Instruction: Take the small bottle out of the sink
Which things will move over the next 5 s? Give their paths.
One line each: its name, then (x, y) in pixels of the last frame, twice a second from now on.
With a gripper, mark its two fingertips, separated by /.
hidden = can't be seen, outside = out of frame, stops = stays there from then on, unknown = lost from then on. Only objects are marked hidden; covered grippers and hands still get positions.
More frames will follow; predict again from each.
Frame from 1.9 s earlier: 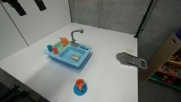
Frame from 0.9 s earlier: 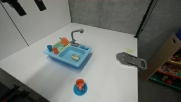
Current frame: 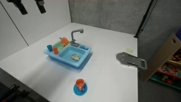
gripper: (43, 13)/(26, 14) (48, 22)/(33, 20) (52, 28)/(39, 25) (52, 29)/(39, 25) (57, 32)/(45, 29) (65, 37)/(55, 34) (70, 43)/(60, 40) (73, 46)/(64, 43) (73, 45)/(63, 43) (74, 47)/(64, 45) (78, 48)/(68, 48)

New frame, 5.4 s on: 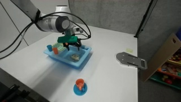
small cream bottle: (75, 58) (75, 58) (75, 58) (75, 58) (75, 58) (75, 57) (75, 56) (75, 53) (76, 51) (78, 53) (82, 55)
gripper: (79, 50)/(70, 50) (79, 50)/(70, 50) (79, 52)/(70, 53) (80, 55)/(71, 56) (79, 55)/(70, 56) (79, 56)/(70, 57) (77, 57)/(71, 58) (78, 53)/(72, 54) (79, 51)/(73, 52) (81, 53)/(74, 54) (86, 57)/(79, 55)

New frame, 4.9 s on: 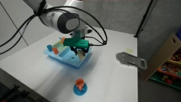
small cream bottle: (81, 55) (83, 56) (86, 57) (91, 62) (93, 70) (93, 75) (94, 77) stops
gripper: (84, 56)/(77, 55) (89, 58)/(82, 56) (89, 58)/(82, 56) (94, 63)/(88, 60) (96, 71)/(90, 68) (96, 75)/(90, 71) (97, 77)/(91, 73) (98, 77)/(90, 72) (99, 76)/(90, 71) (100, 71)/(91, 65) (97, 67)/(88, 61)

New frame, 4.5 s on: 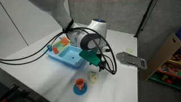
gripper: (100, 71)/(91, 65) (98, 67)/(88, 61) (94, 63)/(83, 58) (87, 56)/(76, 51) (83, 49)/(72, 44) (83, 49)/(72, 44) (83, 49)/(71, 45) (75, 40)/(63, 36) (65, 24)/(52, 23) (52, 8)/(36, 6) outside

